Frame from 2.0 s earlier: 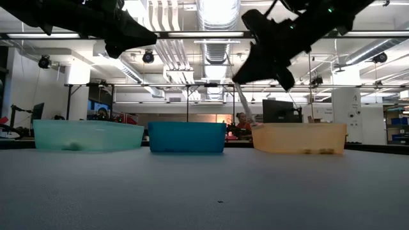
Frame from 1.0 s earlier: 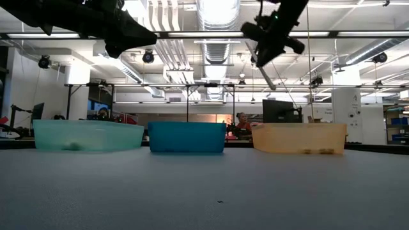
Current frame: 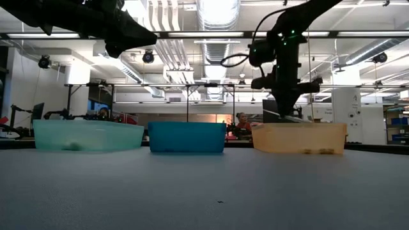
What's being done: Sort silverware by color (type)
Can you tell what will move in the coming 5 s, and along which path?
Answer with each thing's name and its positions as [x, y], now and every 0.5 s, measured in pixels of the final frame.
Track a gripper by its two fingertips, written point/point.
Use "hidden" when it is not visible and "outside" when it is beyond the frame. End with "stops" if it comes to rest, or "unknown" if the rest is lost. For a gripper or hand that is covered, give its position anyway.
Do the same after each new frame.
robot's right gripper: [284, 116]/[285, 116] [283, 124]/[284, 124] [286, 128]/[287, 128] [287, 135]/[288, 135] [288, 139]/[289, 139] [288, 138]/[288, 138] [287, 139]/[288, 139] [284, 140]/[285, 140] [281, 141]/[286, 141] [272, 133]/[278, 133] [260, 105]/[262, 105]

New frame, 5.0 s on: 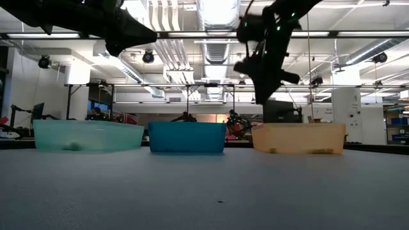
robot's left gripper: [155, 39]/[156, 36] [155, 39]/[155, 36] [154, 41]/[155, 38] [151, 26]/[153, 25] [147, 31]/[149, 31] [146, 31]/[149, 31] [146, 30]/[149, 30] [126, 52]/[126, 51] [107, 56]/[106, 54] [95, 32]/[93, 30] [93, 53]/[90, 51]
robot's right gripper: [260, 105]/[262, 105] [241, 75]/[242, 76] [258, 88]/[260, 89] [273, 117]/[273, 117] [280, 140]/[280, 140] [280, 147]/[280, 146] [268, 143]/[268, 143] [249, 102]/[249, 102] [268, 66]/[268, 66] [279, 71]/[279, 71] [287, 80]/[287, 80]

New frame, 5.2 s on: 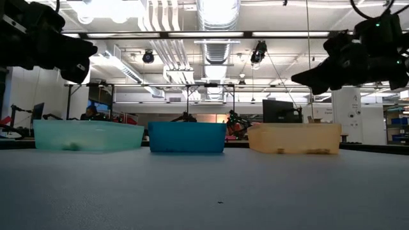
robot's left gripper: [95, 51]/[92, 49] [100, 58]/[98, 56] stops
robot's right gripper: [290, 79]/[290, 79] [297, 68]/[297, 68] [302, 66]/[301, 66] [303, 93]/[303, 93] [309, 84]/[309, 84] [313, 78]/[313, 78] stops

